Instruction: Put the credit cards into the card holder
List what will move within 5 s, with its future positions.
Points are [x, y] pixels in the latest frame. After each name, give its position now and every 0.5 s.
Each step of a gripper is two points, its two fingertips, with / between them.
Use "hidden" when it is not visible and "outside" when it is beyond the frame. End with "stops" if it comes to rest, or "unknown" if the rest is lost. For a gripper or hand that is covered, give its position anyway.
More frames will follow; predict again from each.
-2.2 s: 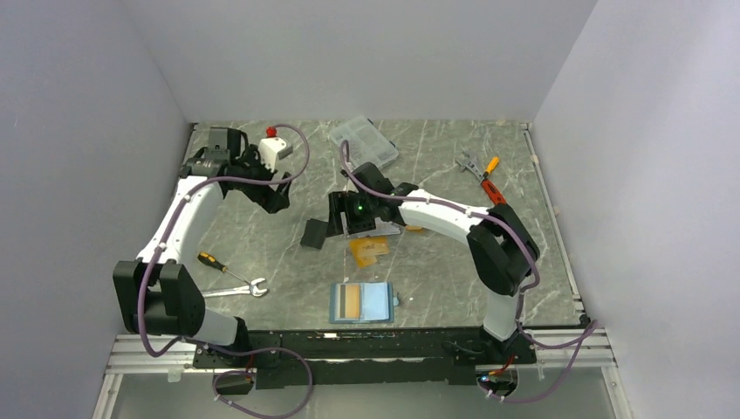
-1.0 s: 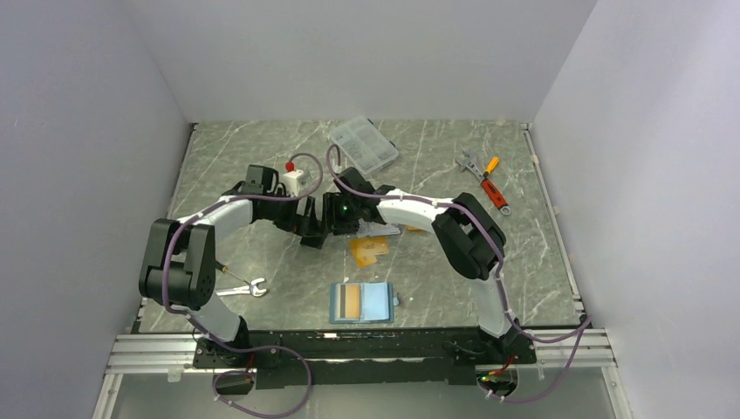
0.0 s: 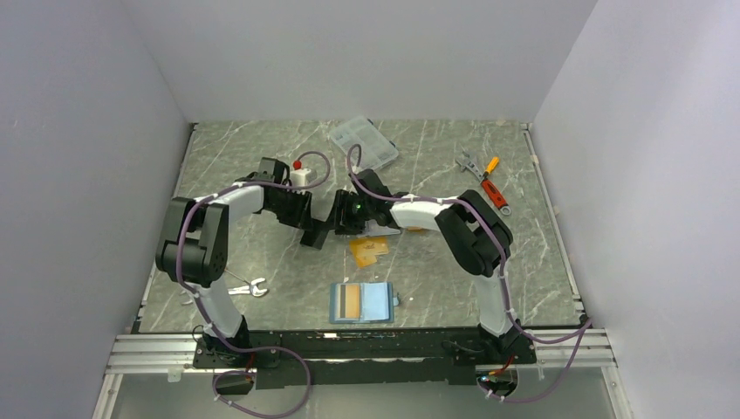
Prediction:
black credit card: [314, 234] [316, 235] [312, 233] [310, 225] [312, 219] [312, 216] [311, 215] [311, 214] [315, 210] [315, 208] [310, 212]
black credit card: [314, 234] [314, 234] [311, 232] [309, 224] [311, 219] [311, 216] [310, 215] [310, 214] [314, 210] [315, 207] [309, 211]
robot's left gripper: [307, 227]/[313, 229] [309, 227]/[309, 227] [305, 225]/[305, 225] [301, 218]/[301, 218] [304, 209]/[304, 209] [303, 209]/[303, 209] [303, 210]/[303, 211] [301, 223]/[302, 224] stops
robot's right gripper: [324, 228]/[335, 231] [324, 230]/[336, 234] [324, 231]/[337, 235] [324, 224]/[334, 229] [312, 225]/[321, 229] [311, 218]/[311, 218] [312, 214]/[312, 214] [309, 221]/[309, 221] [312, 215]/[312, 215] [316, 210]/[316, 210] [309, 214]/[309, 214]

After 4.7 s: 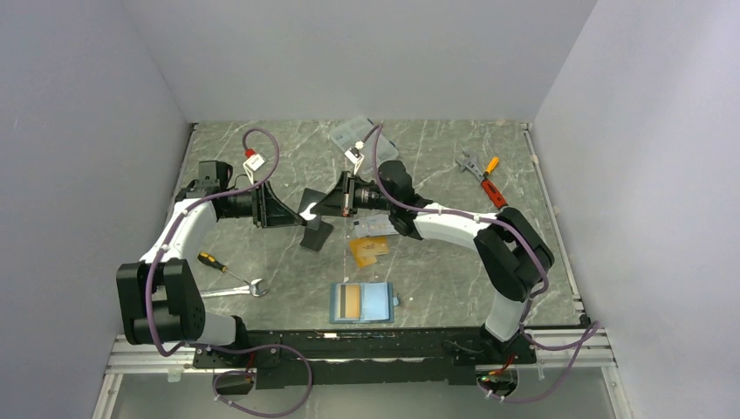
black credit card: [312, 208] [309, 215] [309, 224] [309, 232] [315, 239] [332, 242] [340, 242] [331, 236] [322, 230] [314, 227] [321, 237]
black credit card: [312, 207] [306, 214] [305, 215] [304, 216] [303, 215] [312, 226] [319, 235] stops
robot's left gripper: [302, 219]/[302, 221] [303, 223]/[302, 223] [300, 222]/[300, 223] [298, 219]/[298, 219] [290, 215]/[290, 215] [308, 234]/[308, 234] [304, 233]/[307, 232] [303, 216]/[310, 217] [315, 223]/[315, 225] stops
robot's right gripper: [311, 211]/[311, 211] [306, 220]/[308, 220] [307, 230]/[309, 230] [309, 235]/[310, 235] [316, 241]/[316, 241] [344, 245]/[344, 245] [345, 246]/[345, 246] [338, 244]/[338, 244] [317, 227]/[317, 227] [315, 229]/[315, 229] [311, 237]/[311, 237]

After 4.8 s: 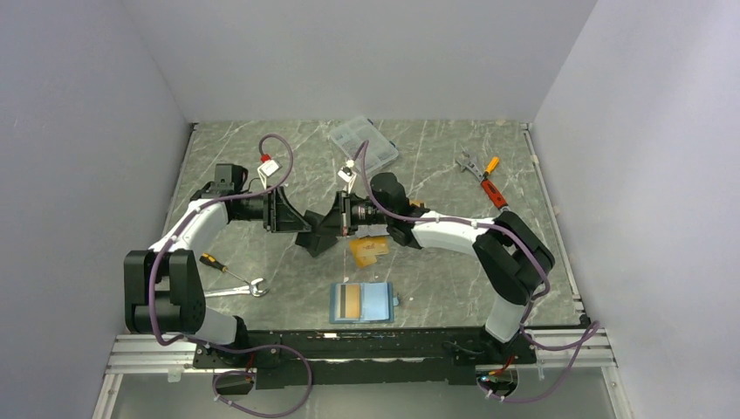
black credit card: [311, 229] [344, 253] [377, 277] [397, 291] [398, 292] [400, 294] stops
robot's left gripper: [312, 225]/[311, 227] [304, 220]/[303, 222] [344, 255]/[346, 262] [344, 281]/[345, 290] [339, 287]/[339, 295] stops
robot's right gripper: [312, 234]/[312, 234] [325, 256]/[325, 256] [378, 288]/[378, 288] [399, 294]/[399, 294] [399, 297]/[399, 298] [399, 298]/[400, 298] [397, 292]/[397, 293] [398, 298]/[398, 298] stops

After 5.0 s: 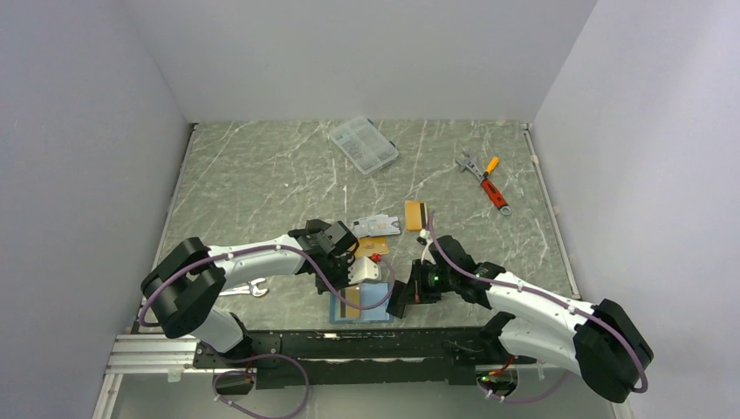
black credit card: [398, 299] [390, 298] [382, 297] [375, 296] [369, 295] [368, 296] [368, 299] [368, 304] [369, 294] [366, 281] [363, 291]
robot's left gripper: [336, 288]/[336, 291] [336, 288]/[336, 290] [335, 287]/[335, 290] [334, 282]/[334, 284] [333, 284]/[333, 286] [337, 297]/[336, 299] [336, 300]/[336, 302] [337, 303]/[336, 304] [335, 302]/[335, 302] [334, 287]/[334, 287] [335, 289]/[335, 289]
robot's right gripper: [400, 300]/[400, 300] [394, 298]/[395, 298] [387, 299]/[387, 299] [374, 297]/[374, 297] [367, 297]/[368, 297] [370, 296]/[370, 296] [369, 299]/[369, 299] [368, 304]/[368, 305] [370, 292]/[370, 292] [367, 281]/[367, 281] [364, 292]/[365, 292]

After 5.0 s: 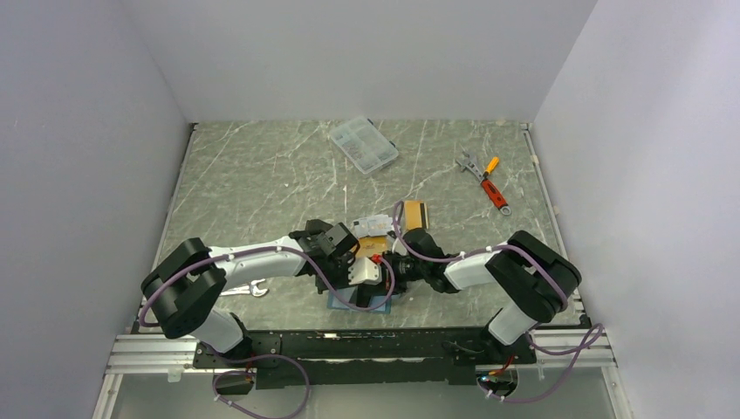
black credit card: [363, 292] [360, 294] [360, 296] [361, 296] [360, 296] [355, 295] [351, 294] [349, 293] [346, 295] stops
robot's left gripper: [335, 289]/[335, 289] [335, 289]/[335, 289] [335, 289]/[335, 289] [335, 289]/[335, 289] [335, 289]/[335, 289] [335, 289]/[335, 289] [335, 289]/[335, 289] [335, 289]/[335, 289] [333, 289]/[333, 289] [324, 275]/[324, 278] [320, 199]/[329, 225]
robot's right gripper: [364, 293]/[364, 293] [362, 296]/[362, 296] [359, 295]/[360, 296] [361, 293]/[371, 295] [369, 296]/[370, 297] [365, 295]/[367, 295] [362, 292]/[364, 292] [362, 297]/[362, 297] [356, 298]/[356, 298] [377, 261]/[384, 263] [379, 237]/[395, 241]

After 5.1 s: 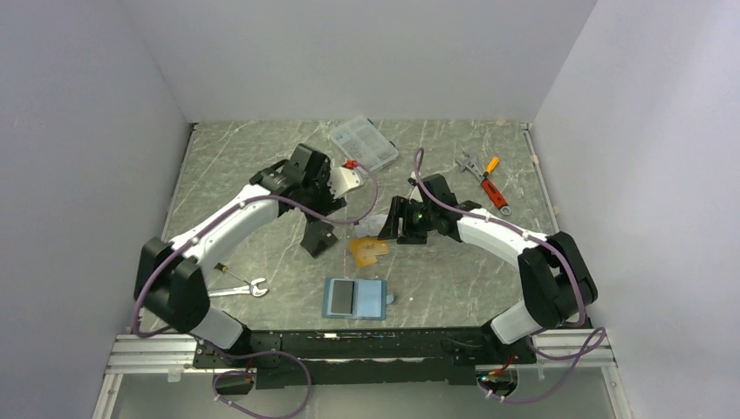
robot's left gripper: [315, 192]/[324, 214] [338, 194]/[352, 217] [358, 202]/[366, 219] [363, 210]/[367, 224] [364, 212]/[366, 222] [364, 215]/[365, 221] [362, 216]/[364, 222] [351, 202]/[355, 212] [354, 199]/[358, 221] [362, 215]/[361, 233] [365, 234]/[365, 234]
robot's right gripper: [380, 237]/[397, 241] [386, 232]/[404, 237] [386, 224]/[403, 232] [384, 222]/[396, 229] [389, 228]/[393, 230] [394, 236]/[397, 238] [395, 241]/[397, 243] [388, 226]/[388, 226] [385, 228]/[385, 228] [381, 230]/[381, 230] [376, 229]/[376, 229]

